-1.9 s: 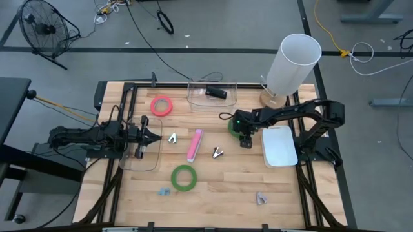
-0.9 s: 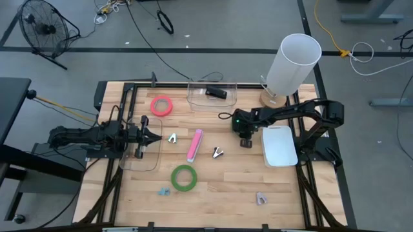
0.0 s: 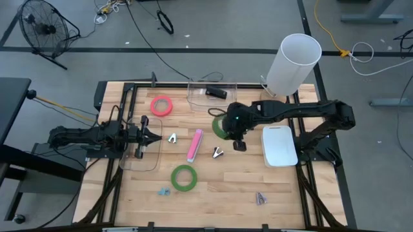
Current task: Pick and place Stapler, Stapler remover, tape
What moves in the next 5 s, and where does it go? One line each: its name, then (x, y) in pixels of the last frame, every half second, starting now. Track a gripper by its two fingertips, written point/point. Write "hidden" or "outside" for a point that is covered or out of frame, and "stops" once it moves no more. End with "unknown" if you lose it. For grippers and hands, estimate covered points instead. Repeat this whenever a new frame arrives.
green tape roll: (224, 127) (210, 129) (203, 126) (199, 122) (197, 119) (197, 118) (198, 115) (197, 112) (202, 106) (206, 102) (206, 101)
robot's left gripper: (162, 138)/(162, 139) (162, 138)/(162, 139) (153, 130)/(153, 131) (145, 114)/(144, 116) (161, 104)/(161, 115) (184, 101)/(185, 114) (194, 102)/(196, 116) (183, 96)/(187, 110) (181, 96)/(184, 110) (174, 97)/(174, 111) (183, 97)/(185, 110)
robot's right gripper: (225, 139)/(224, 136) (211, 143)/(210, 139) (204, 140)/(204, 137) (200, 135)/(199, 132) (199, 133)/(198, 130) (199, 133)/(198, 129) (199, 131)/(197, 127) (198, 127)/(197, 124) (204, 120)/(203, 116) (207, 117)/(206, 113) (207, 117)/(206, 114)

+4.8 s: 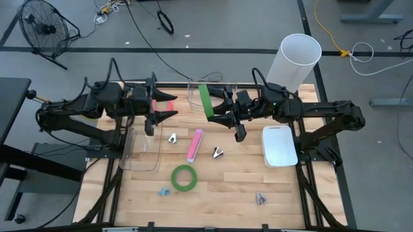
green tape roll: (206, 101) (206, 101) (206, 101) (206, 101) (206, 102) (206, 103) (206, 103) (205, 105) (198, 108) (180, 113) (165, 118)
robot's left gripper: (178, 98)/(178, 112) (190, 94)/(193, 107) (193, 86)/(198, 102) (196, 83)/(201, 98) (202, 84)/(207, 100) (204, 87)/(207, 97) (205, 90)/(206, 95) (205, 91)/(206, 95) (196, 91)/(197, 96) (180, 95)/(181, 100) (165, 101)/(165, 106)
robot's right gripper: (207, 117)/(206, 114) (207, 118)/(206, 114) (207, 118)/(206, 114) (207, 118)/(206, 114) (207, 119)/(206, 115) (207, 119)/(206, 115) (207, 119)/(206, 115) (207, 121)/(205, 111) (214, 119)/(211, 106) (218, 116)/(217, 106) (224, 107)/(224, 106)

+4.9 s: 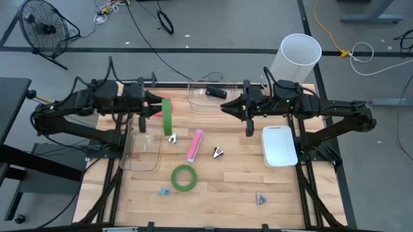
green tape roll: (166, 117) (158, 123) (154, 123) (152, 125) (148, 135) (145, 146) (146, 144) (149, 141) stops
robot's left gripper: (168, 101)/(169, 106) (158, 107)/(159, 111) (149, 113)/(150, 118) (147, 113)/(149, 116) (146, 128)/(146, 132) (145, 133)/(145, 137) (145, 132)/(145, 138) (145, 130)/(145, 139) (147, 130)/(148, 139) (168, 127)/(168, 136) (178, 126)/(177, 135)
robot's right gripper: (221, 109)/(221, 106) (234, 104)/(234, 104) stops

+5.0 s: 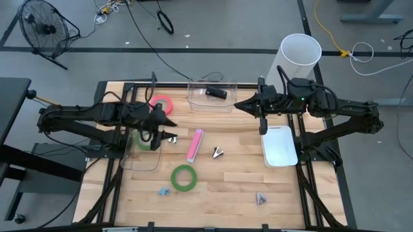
robot's right gripper: (234, 106)/(234, 106) (234, 107)/(234, 107) (234, 107)/(234, 107) (234, 107)/(234, 107) (234, 107)/(234, 107) (234, 115)/(234, 115) (226, 123)/(226, 123) (222, 129)/(221, 125) (221, 147)/(218, 132) (222, 154)/(215, 139) (222, 160)/(214, 146)

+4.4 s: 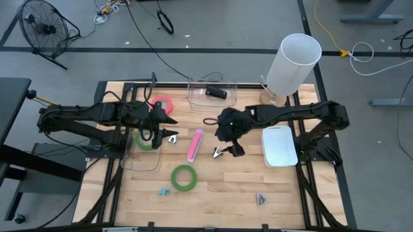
robot's right gripper: (222, 153)/(216, 137) (221, 159)/(214, 145) (222, 161)/(214, 149) (221, 161)/(212, 149) (225, 161)/(219, 150) (223, 159)/(218, 149) stops

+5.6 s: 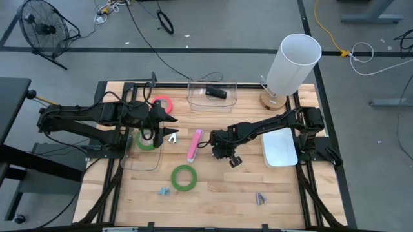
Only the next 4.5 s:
black staple remover: (217, 153) (218, 152) (220, 150) (227, 143) (241, 136) (256, 135) (269, 139) (274, 142) (276, 149) (277, 156)
robot's right gripper: (222, 155)/(221, 154) (222, 154)/(222, 154) (224, 151)/(224, 151) (233, 144)/(233, 144) (247, 139)/(247, 139) (262, 137)/(262, 137) (274, 142)/(274, 142) (279, 142)/(279, 142) (279, 145)/(280, 142) (278, 148)/(279, 139)

